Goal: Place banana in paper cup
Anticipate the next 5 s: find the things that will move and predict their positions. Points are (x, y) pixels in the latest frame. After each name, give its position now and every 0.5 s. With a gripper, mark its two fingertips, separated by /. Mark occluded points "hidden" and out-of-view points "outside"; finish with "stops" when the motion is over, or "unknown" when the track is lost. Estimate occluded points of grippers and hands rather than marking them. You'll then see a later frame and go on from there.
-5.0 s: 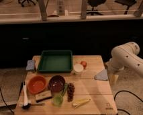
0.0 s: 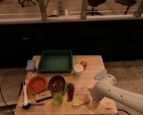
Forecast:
yellow banana: (81, 102) (81, 102) (81, 102) (81, 102) (81, 102) (81, 102) (81, 100) (81, 98) (81, 94) (80, 91) (78, 87)
robot's right gripper: (94, 109)/(89, 91) (93, 109)/(87, 92) (92, 109)/(87, 92) (92, 109)/(87, 92) (91, 107)/(88, 94) (90, 102)/(89, 98) (91, 98)/(91, 97) (90, 96)/(90, 95) (90, 93)/(90, 92) (89, 90)/(88, 87) (87, 85)/(86, 83)

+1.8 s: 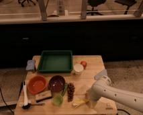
yellow banana: (81, 102) (81, 102) (81, 101) (81, 99) (81, 96) (80, 93) (78, 89) (76, 85) (76, 84) (78, 84) (82, 88)
robot's right gripper: (92, 108)/(87, 93) (90, 104)/(88, 97) (90, 99)/(90, 98) (90, 97)/(90, 96) (90, 94)/(90, 93) (89, 91)/(89, 89) (88, 87)/(87, 84) (85, 84)/(84, 80) (85, 85)/(81, 75) (83, 80)/(80, 73) (81, 76)/(81, 74)

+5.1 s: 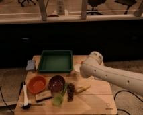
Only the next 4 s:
robot's right gripper: (82, 77)/(81, 74) (84, 83)/(80, 71) (86, 85)/(81, 72) (86, 83)/(83, 74) (88, 85)/(83, 72) (90, 89)/(84, 74) (89, 92)/(82, 78) (87, 91)/(83, 83) (88, 87)/(88, 86)

